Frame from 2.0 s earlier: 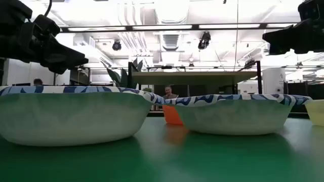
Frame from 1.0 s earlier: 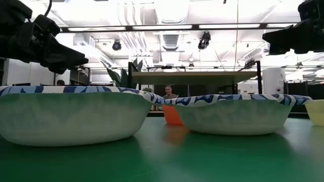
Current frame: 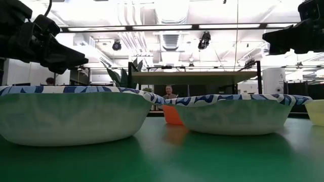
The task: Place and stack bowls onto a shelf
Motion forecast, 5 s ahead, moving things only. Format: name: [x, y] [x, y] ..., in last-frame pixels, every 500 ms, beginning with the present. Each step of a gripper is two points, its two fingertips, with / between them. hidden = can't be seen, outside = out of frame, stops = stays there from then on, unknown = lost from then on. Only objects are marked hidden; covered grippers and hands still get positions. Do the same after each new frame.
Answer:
robot's left gripper: [87, 61]/[83, 57] [87, 61]/[83, 57] [87, 61]/[83, 57] [87, 61]/[83, 57] [88, 54]/[85, 49] [87, 30]/[84, 20] [85, 18]/[82, 9] outside outside [109, 13]/[107, 6] [115, 24]/[115, 18]
robot's right gripper: [264, 46]/[263, 46] [264, 46]/[263, 46] [264, 46]/[263, 46] [264, 46]/[263, 46] [264, 46]/[263, 46] [258, 23]/[258, 23] [243, 37]/[243, 37] [231, 23]/[231, 23] [219, 18]/[219, 18] [235, 36]/[235, 36] [218, 50]/[218, 50]

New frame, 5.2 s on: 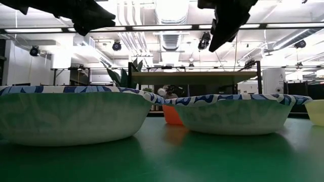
blue-patterned paper bowl: [236, 114] [236, 114] [236, 108] [239, 82] [243, 44] [196, 25] [172, 50] [169, 63] [166, 64] [165, 66] [164, 67]
robot's left gripper: [114, 23]/[114, 18] [111, 22]/[112, 18] [111, 22]/[112, 18] [112, 24]/[113, 19] [113, 27]/[114, 21] [114, 21]/[115, 14] [114, 20]/[115, 14] [114, 21]/[115, 15] [114, 21]/[115, 15] [117, 28]/[118, 22] [118, 31]/[120, 25]
robot's right gripper: [213, 49]/[213, 50] [234, 73]/[230, 78] [229, 102]/[226, 101] [226, 106]/[226, 106] [229, 74]/[229, 74] [195, 31]/[195, 31] [191, 54]/[191, 54] [185, 62]/[186, 62] [181, 60]/[185, 61] [199, 58]/[201, 59] [183, 62]/[183, 62]

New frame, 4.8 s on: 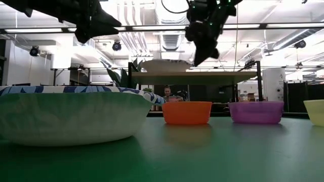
orange plastic bowl: [187, 113] [187, 113] [187, 113] [187, 113] [187, 113] [187, 113] [186, 96] [193, 69] [212, 62] [218, 64] [216, 68]
robot's left gripper: [118, 31]/[120, 25] [119, 30]/[120, 24] [119, 30]/[120, 25] [119, 29]/[120, 25] [119, 29]/[120, 24] [119, 29]/[120, 25] [118, 32]/[120, 28] [118, 33]/[120, 28] [118, 34]/[120, 28] [120, 25]/[122, 18] [120, 24]/[122, 17]
robot's right gripper: [195, 64]/[195, 64] [182, 62]/[182, 62] [189, 57]/[189, 57] [194, 50]/[193, 52] [190, 69]/[188, 71] [190, 110]/[189, 109] [192, 96]/[192, 96] [197, 23]/[197, 23] [219, 40]/[219, 40] [216, 64]/[216, 64] [212, 66]/[212, 66]

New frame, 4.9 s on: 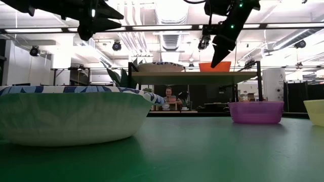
robot's left gripper: [120, 24]/[122, 17] [120, 24]/[122, 17] [120, 24]/[122, 17] [128, 31]/[129, 21] [125, 55]/[128, 44] [111, 74]/[114, 64] [91, 85]/[94, 75] [81, 96]/[89, 90] [115, 93]/[124, 87] [113, 112]/[122, 109] [116, 112]/[119, 111]
robot's right gripper: [213, 66]/[213, 66] [212, 68]/[212, 68] [211, 63]/[211, 62] [201, 32]/[201, 33] [204, 15]/[203, 16] [205, 16]/[204, 17] [207, 21]/[206, 22] [211, 23]/[210, 24] [218, 28]/[217, 29] stops

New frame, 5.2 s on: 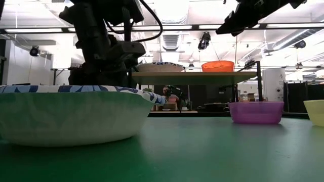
blue-patterned paper bowl: hidden [114, 69] [152, 23] [157, 30] [158, 46] [159, 55] [161, 62] [161, 65] [161, 66] [159, 63] [160, 63]
robot's left gripper: [117, 110]/[118, 109] [122, 56]/[122, 56] outside [154, 31]/[154, 31] [157, 37]/[157, 37] [160, 51]/[160, 51] [155, 53]/[156, 53] [155, 42]/[156, 41] [151, 61]/[152, 61] [156, 48]/[157, 47] [135, 53]/[136, 54]

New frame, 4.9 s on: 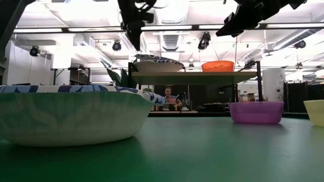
blue-patterned paper bowl: [158, 67] [162, 67] [165, 67] stops
blue-patterned paper bowl: [159, 63] [162, 62] [166, 63] stops
purple plastic bowl: [256, 113] [256, 113] [256, 113] [256, 113] [256, 113] [256, 113] [256, 113] [256, 113] [247, 110] [220, 79] [184, 31]
robot's left gripper: [137, 49]/[138, 50] [135, 60]/[136, 60] [141, 55]/[141, 55] [149, 45]/[150, 44] [146, 19]/[147, 17] [131, 14]/[130, 11] [124, 18]/[122, 16] [123, 22]/[121, 20] stops
robot's right gripper: [219, 32]/[218, 33] [219, 32]/[218, 33] [219, 32]/[218, 33] [220, 35]/[219, 36] [221, 38]/[220, 39] [218, 42]/[218, 45] [232, 67]/[233, 69] [236, 90]/[241, 92] [238, 106]/[240, 106] [217, 63]/[217, 63] [175, 3]/[175, 3]

